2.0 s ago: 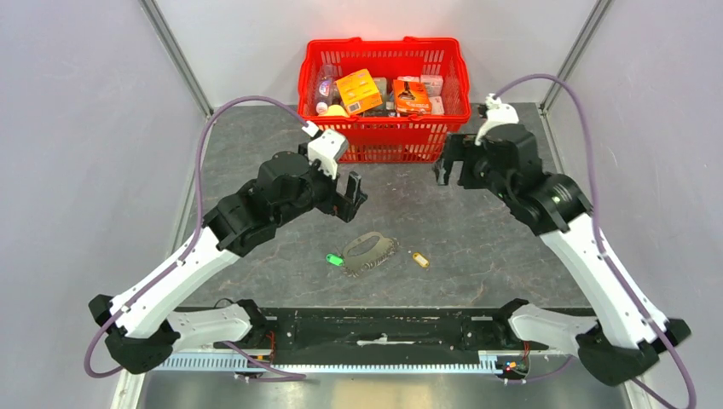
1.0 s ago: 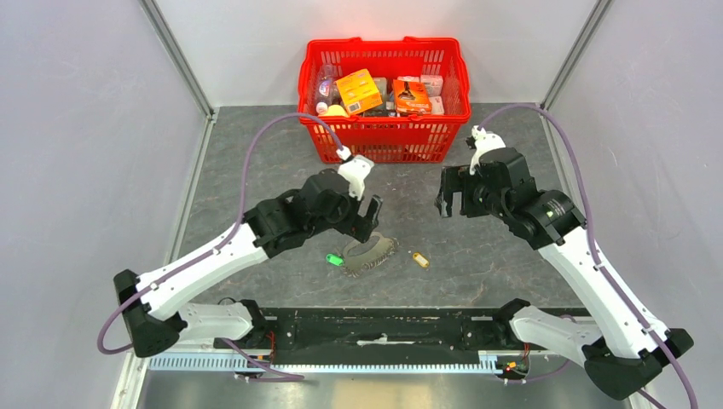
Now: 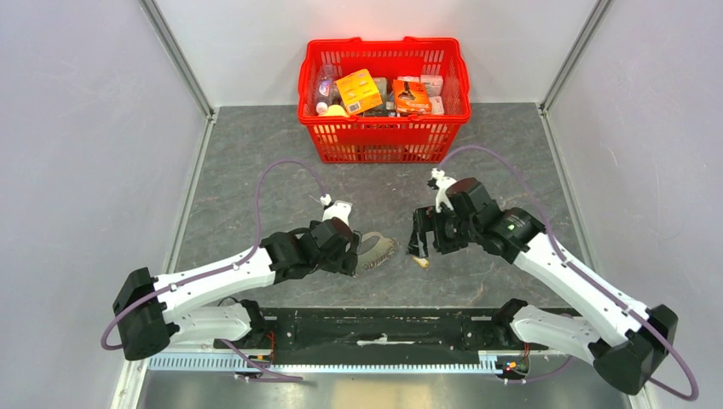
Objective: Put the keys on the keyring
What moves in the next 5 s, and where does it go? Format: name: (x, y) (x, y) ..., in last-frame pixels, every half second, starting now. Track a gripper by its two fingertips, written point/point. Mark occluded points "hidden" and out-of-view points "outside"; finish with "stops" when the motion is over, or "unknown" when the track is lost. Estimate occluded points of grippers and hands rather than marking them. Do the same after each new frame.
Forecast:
metal keyring plate with handle: (368, 253) (368, 253) (368, 253) (368, 253) (368, 253) (368, 253) (368, 253) (368, 253) (368, 253) (368, 251) (370, 238)
robot's left gripper: (329, 254)/(356, 261) (330, 264)/(343, 266) (339, 272)/(348, 273) (348, 268)/(361, 270) (344, 266)/(363, 268) (340, 267)/(360, 270) stops
robot's right gripper: (406, 250)/(432, 244) (401, 253)/(428, 246) (402, 252)/(429, 245) (399, 247)/(415, 243) (388, 247)/(404, 243) (372, 255)/(390, 257) (373, 256)/(390, 264) (375, 254)/(388, 261) (377, 254)/(380, 256) (384, 254)/(384, 254) (389, 240)/(389, 240)

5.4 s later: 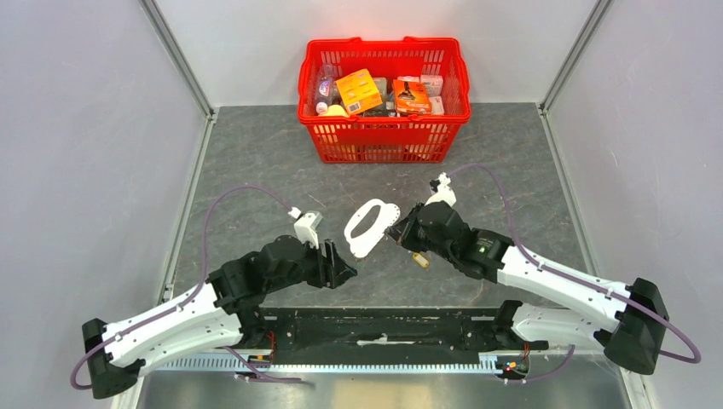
metal keyring plate with handle: (371, 227) (369, 215) (369, 203) (369, 197) stops
robot's left gripper: (340, 267)/(357, 270) (347, 260)/(360, 264) (351, 251)/(360, 254) (357, 242)/(360, 243) (355, 238)/(357, 239) (353, 238)/(359, 239) (351, 235)/(357, 237) (351, 234)/(359, 236) (354, 231)/(365, 235) (350, 229)/(361, 234) (348, 228)/(356, 231)
robot's right gripper: (388, 230)/(388, 230) (388, 220)/(388, 220) (386, 203)/(386, 203) stops

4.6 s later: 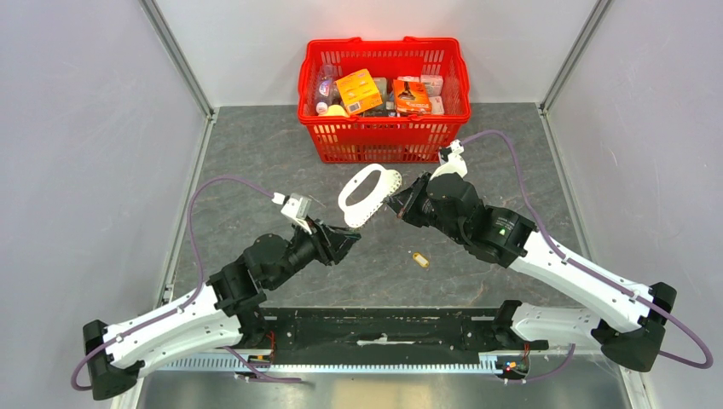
robot's left gripper: (349, 229)/(360, 233) (348, 228)/(356, 231) (349, 229)/(354, 231) (338, 235)/(348, 239) (358, 247)/(365, 250) (361, 241)/(368, 243) (347, 231)/(354, 233) (349, 232)/(357, 234) (355, 232)/(364, 233) (359, 238)/(366, 240) (340, 239)/(346, 240)

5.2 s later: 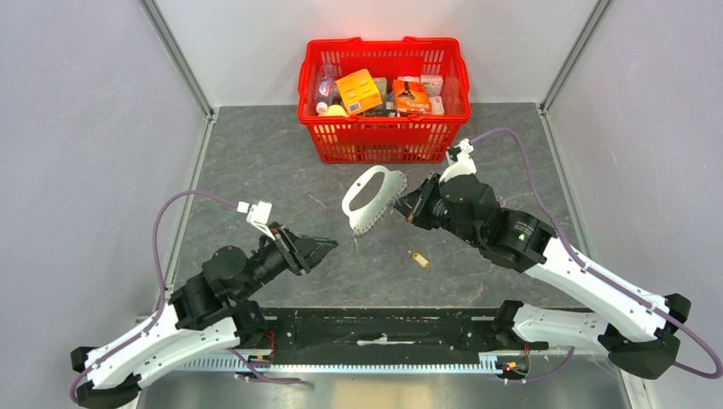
metal keyring plate with handle: (373, 199) (367, 216) (362, 225) (357, 230) (357, 228) (353, 227) (351, 242) (356, 285) (360, 314) (367, 317) (369, 316)
key with green tag: (356, 243) (357, 260) (355, 272) (350, 280) (350, 272) (347, 270) (341, 284) (333, 313) hidden hidden hidden
robot's left gripper: (332, 239)/(338, 241) (326, 239)/(333, 244) (332, 236)/(338, 242) (340, 237)/(343, 240) (343, 236)/(343, 236) (334, 229)/(334, 229) (342, 243)/(342, 243) (337, 290)/(337, 290) (345, 309)/(345, 309) (352, 309)/(352, 309) (353, 308)/(353, 308)
robot's right gripper: (393, 201)/(393, 201) (389, 211)/(389, 211) (381, 224)/(381, 224) (378, 226)/(378, 226) (376, 230)/(383, 230) (392, 242)/(404, 239) (399, 249)/(409, 241) (412, 273)/(418, 260) (410, 288)/(415, 276) (408, 294)/(413, 282) (406, 301)/(412, 289)

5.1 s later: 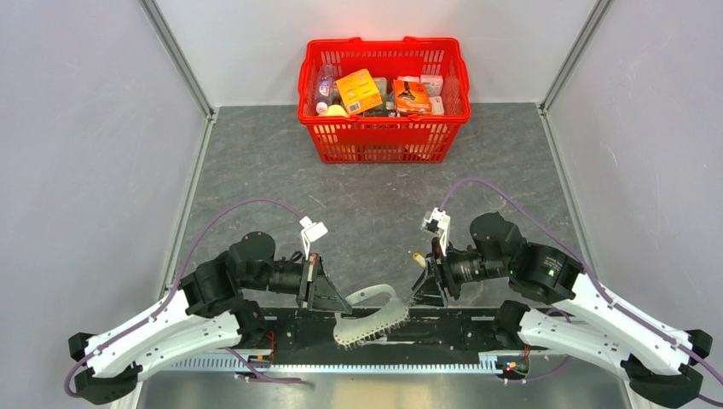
metal keyring plate with handle: (369, 315) (371, 313) (369, 313) (366, 313) (365, 313) (369, 278) (373, 243) (365, 215) (358, 200) (355, 195) (355, 194)
key with green tag: hidden hidden hidden hidden hidden hidden (367, 273) (363, 256) (358, 244) stops
robot's left gripper: (353, 308)/(353, 308) (353, 306)/(353, 306) (353, 306)/(353, 306) (349, 307)/(349, 307) (347, 307)/(347, 307) (353, 292)/(353, 292) (361, 248)/(361, 248) (352, 215)/(352, 215) (348, 206)/(348, 206) (343, 204)/(343, 204) (343, 203)/(343, 203)
robot's right gripper: (407, 302)/(412, 290) (403, 306)/(406, 294) (403, 309)/(405, 300) (403, 308)/(405, 300) (402, 306)/(405, 296) (408, 280)/(415, 268) (396, 264)/(407, 258) (373, 261)/(382, 256) (360, 253)/(369, 248) (357, 243)/(366, 237) (354, 242)/(363, 235)

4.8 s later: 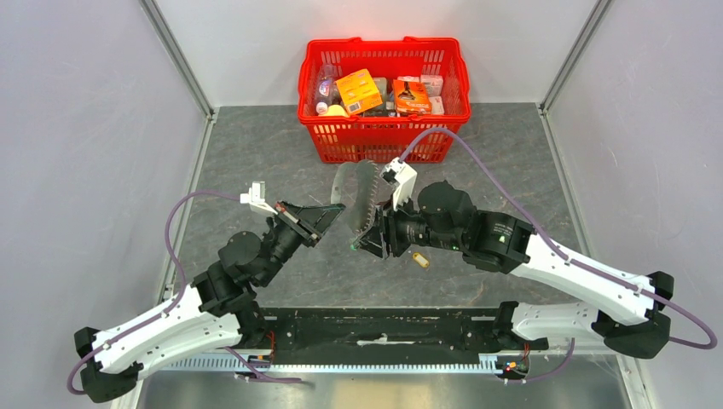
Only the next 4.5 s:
robot's right gripper: (354, 242)/(363, 235) (356, 241)/(366, 233) (359, 239)/(369, 230) (360, 245)/(369, 234) (363, 243)/(372, 231) (364, 237)/(374, 225) (364, 239)/(372, 228) (367, 236)/(373, 228) (369, 231)/(369, 231) (370, 235)/(370, 235)

